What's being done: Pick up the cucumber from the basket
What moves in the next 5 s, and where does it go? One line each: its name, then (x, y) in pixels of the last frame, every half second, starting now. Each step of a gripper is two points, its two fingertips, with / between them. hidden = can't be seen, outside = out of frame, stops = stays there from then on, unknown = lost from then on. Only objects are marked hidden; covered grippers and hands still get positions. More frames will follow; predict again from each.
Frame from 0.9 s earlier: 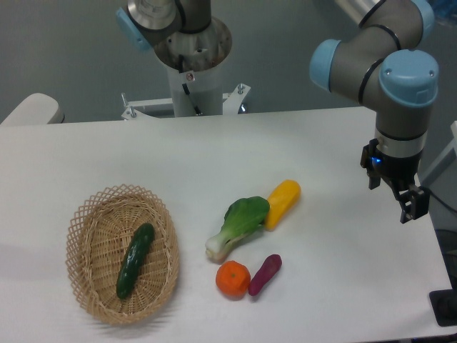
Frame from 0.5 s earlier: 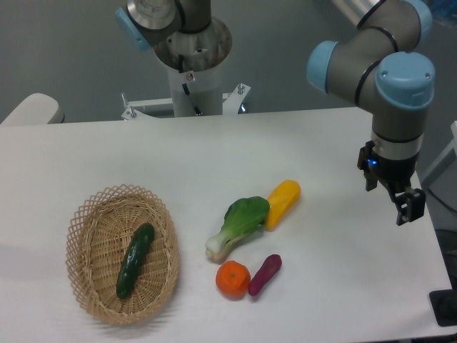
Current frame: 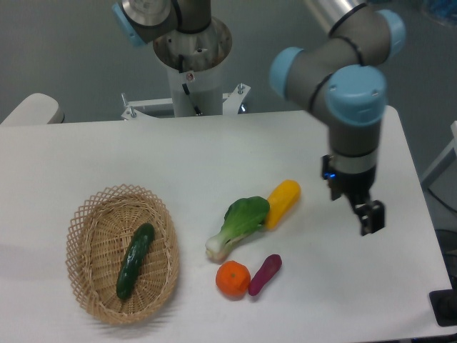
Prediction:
dark green cucumber: (135, 260) (135, 260) (135, 260) (135, 260) (135, 260) (135, 261) (135, 263) (139, 268) (204, 268) (279, 252) (346, 238)
gripper: (369, 231)/(341, 199) (276, 245)/(240, 223) (196, 233)/(157, 222) (162, 248)/(126, 237) (157, 253)/(122, 241) (151, 257)/(123, 247) (139, 257)/(134, 255) (136, 262)/(131, 260) (213, 263)/(207, 260) (321, 242)/(315, 238) (361, 233)/(355, 229)

